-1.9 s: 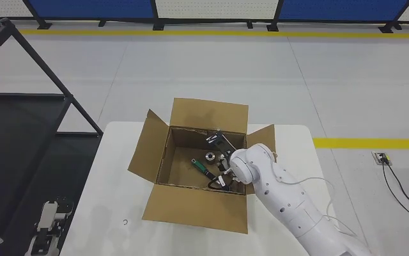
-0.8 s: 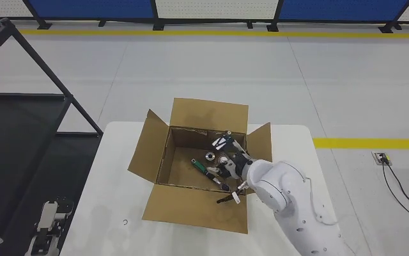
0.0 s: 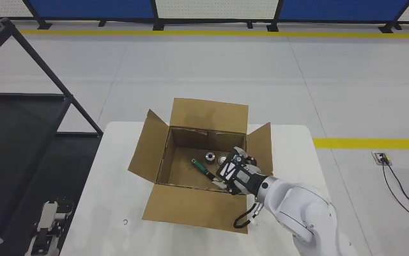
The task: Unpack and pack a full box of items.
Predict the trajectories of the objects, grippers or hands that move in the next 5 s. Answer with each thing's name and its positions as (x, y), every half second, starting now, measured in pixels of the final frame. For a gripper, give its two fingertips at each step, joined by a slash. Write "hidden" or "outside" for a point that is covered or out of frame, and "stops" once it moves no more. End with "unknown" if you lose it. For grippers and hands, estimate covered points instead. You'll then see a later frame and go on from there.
robot's left gripper: (59, 199)/(50, 204) (74, 180)/(96, 186) (96, 167)/(135, 174) (98, 170)/(138, 171) (111, 167)/(144, 169) (107, 170)/(146, 172) (119, 165)/(142, 164) (124, 163)/(136, 162) (123, 164)/(125, 163) (120, 167)/(120, 167) (115, 169)/(120, 169)
robot's right gripper: (212, 185)/(238, 149) (213, 204)/(235, 156) (224, 216)/(244, 163) (224, 216)/(244, 163) (224, 215)/(245, 163) (249, 192)/(275, 151) (249, 193)/(275, 152) (249, 194)/(274, 153) (247, 193)/(273, 152) stops

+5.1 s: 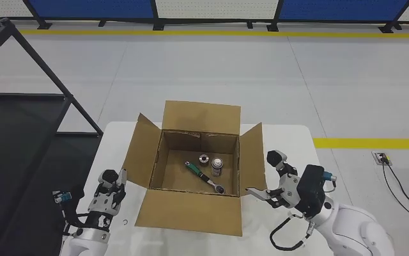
robot's left gripper: (110, 171)/(126, 169) (99, 177)/(136, 175) (92, 176)/(131, 179) (91, 179)/(127, 180) (92, 176)/(123, 169) (109, 167)/(140, 164) (123, 165)/(156, 165) (140, 168)/(176, 174) (153, 169)/(190, 177) (161, 172)/(198, 181) (162, 173)/(199, 182)
robot's right gripper: (246, 193)/(270, 151) (246, 198)/(266, 158) (257, 180)/(275, 151) (266, 168)/(279, 151) (259, 160)/(263, 152) (254, 167)/(256, 155) (247, 167)/(249, 154) (241, 167)/(242, 155) (228, 167)/(231, 156) (217, 166)/(221, 158) (210, 165)/(216, 159)

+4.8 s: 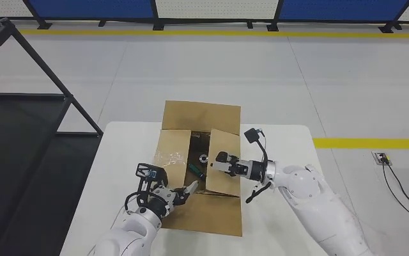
robot's left gripper: (162, 173)/(199, 183) (162, 174)/(198, 182) (162, 174)/(199, 182) (158, 171)/(195, 177) (103, 175)/(143, 171) (66, 199)/(109, 189) (73, 195)/(117, 190) (94, 177)/(130, 179) (105, 179)/(128, 174) (100, 179)/(133, 178) (117, 176)/(150, 184)

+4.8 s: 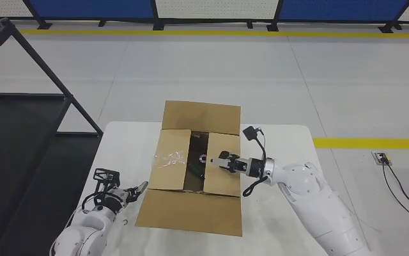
robot's left gripper: (114, 176)/(148, 183) (123, 174)/(156, 184) (123, 170)/(157, 176) (119, 166)/(154, 168) (113, 170)/(148, 171) (108, 178)/(144, 179) (121, 173)/(156, 182) (123, 162)/(158, 169) (118, 160)/(154, 162) (118, 161)/(155, 165) (109, 167)/(147, 168)

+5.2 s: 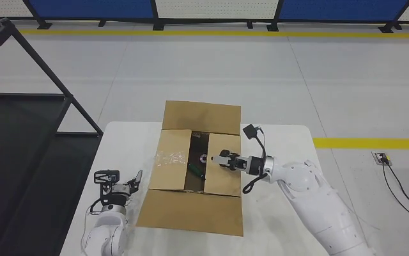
robot's left gripper: (105, 172)/(143, 171) (109, 178)/(146, 182) (124, 166)/(159, 178) (122, 161)/(158, 170) (118, 154)/(156, 159) (114, 158)/(153, 162) (120, 158)/(156, 165) (120, 158)/(148, 163) (111, 160)/(144, 163) (89, 169)/(125, 167) (101, 173)/(138, 176)

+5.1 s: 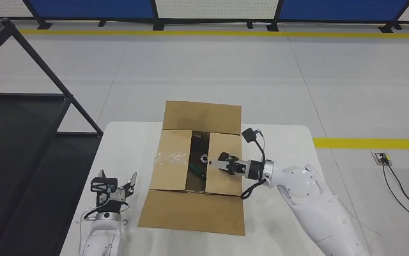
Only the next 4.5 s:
robot's left gripper: (98, 172)/(138, 174) (93, 174)/(130, 172) (93, 173)/(127, 170) (93, 174)/(126, 171) (86, 176)/(122, 172) (87, 176)/(123, 172) (86, 177)/(122, 174) (85, 177)/(120, 174) (85, 177)/(119, 173) (82, 175)/(118, 172)
robot's right gripper: (211, 163)/(220, 159) (200, 171)/(212, 162) (190, 171)/(204, 156) (186, 167)/(208, 149) (172, 174)/(203, 143) (179, 166)/(213, 140) (176, 170)/(195, 143) (174, 169)/(185, 143) (173, 167)/(184, 141) (172, 165)/(186, 137)

